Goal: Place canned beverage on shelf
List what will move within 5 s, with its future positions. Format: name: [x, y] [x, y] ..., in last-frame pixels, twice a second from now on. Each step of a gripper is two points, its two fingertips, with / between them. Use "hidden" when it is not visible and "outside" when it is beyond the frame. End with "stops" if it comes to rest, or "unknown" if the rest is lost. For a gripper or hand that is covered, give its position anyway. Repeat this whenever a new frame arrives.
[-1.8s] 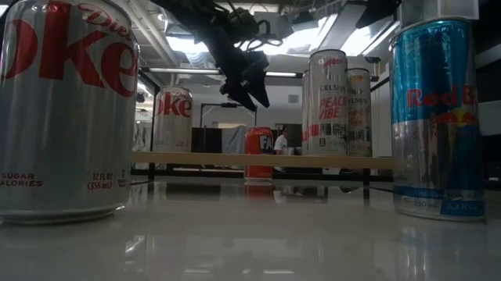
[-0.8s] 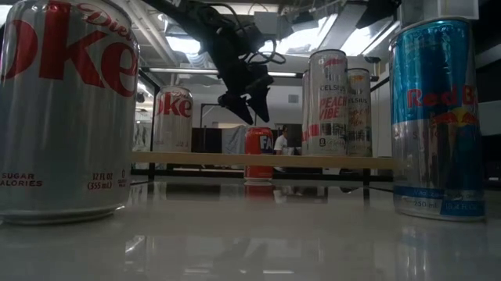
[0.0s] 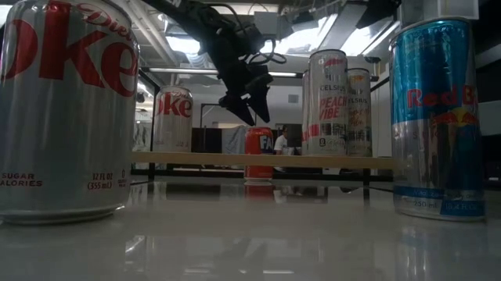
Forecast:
robot's left gripper: [253, 126]/[267, 122] [253, 126]/[267, 123] [254, 125]/[268, 122] [255, 126]/[270, 121] [255, 125]/[278, 116] [250, 126]/[277, 116] [249, 125]/[277, 118] [249, 134]/[278, 128] [249, 134]/[278, 129] [246, 135]/[276, 130] [245, 140]/[276, 137]

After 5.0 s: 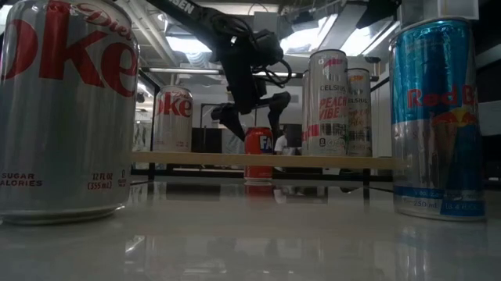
orange Fanta can: [259, 154] [258, 154] [258, 154] [251, 138] [243, 119] [236, 100] [229, 94] [222, 91] [219, 103] [215, 115] [213, 119]
robot's left gripper: [245, 140]/[276, 137] [243, 143]/[272, 141] [248, 142]/[270, 142] [249, 135]/[270, 133] [243, 114]/[261, 111] [232, 87]/[246, 83] [220, 83]/[228, 74] [222, 85]/[224, 74] [222, 101]/[223, 90] [217, 112]/[218, 103] [215, 113]/[217, 105]

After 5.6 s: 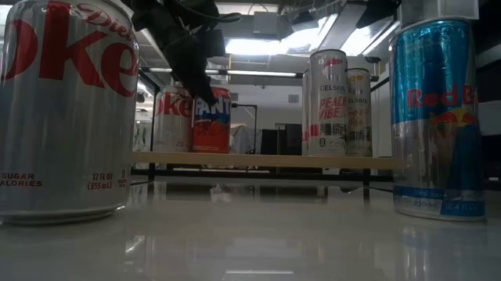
robot's left gripper: [216, 112]/[214, 105] [218, 110]/[211, 104] [218, 110]/[212, 104] [218, 111]/[210, 104] [218, 111]/[211, 103] [225, 89]/[220, 80] [198, 38]/[198, 26] [166, 43]/[162, 24] [164, 37]/[160, 16] stops
robot's right gripper: [366, 9]/[356, 29] [366, 9]/[356, 29] [366, 9]/[356, 29] [366, 9]/[356, 29] [366, 9]/[356, 29] [366, 9]/[356, 29] [366, 9]/[356, 29] [366, 9]/[356, 29] outside/[344, 17] outside outside

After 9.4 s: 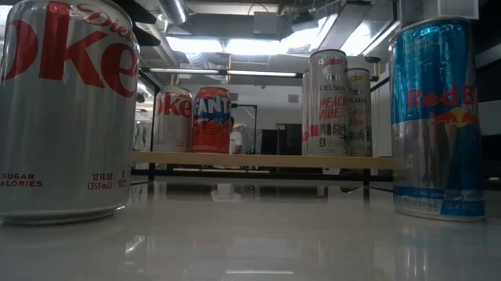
Celsius Tropical Vibe can: hidden hidden hidden hidden [468, 56] [423, 58] [398, 72] [381, 82] [374, 86] [370, 88] [367, 90]
robot's right gripper: outside outside outside outside outside/[454, 11] outside/[413, 29] [408, 23]/[391, 47] [384, 43]/[372, 60] [375, 51]/[364, 65] [373, 52]/[361, 66] [370, 55]/[359, 67]

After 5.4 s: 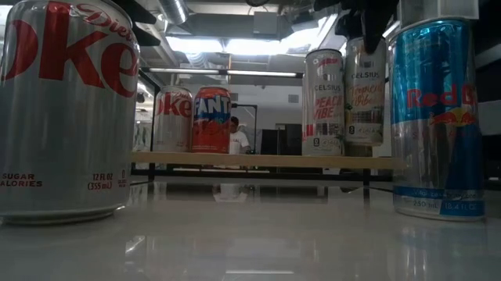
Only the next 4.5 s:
Celsius Tropical Vibe can: [365, 91] [374, 99] [370, 99] [368, 98] [368, 98] [368, 98] [368, 98] [368, 98] [367, 104] [367, 104]
robot's right gripper: [368, 55]/[357, 67] [377, 62]/[365, 74] [372, 62]/[360, 74] stops

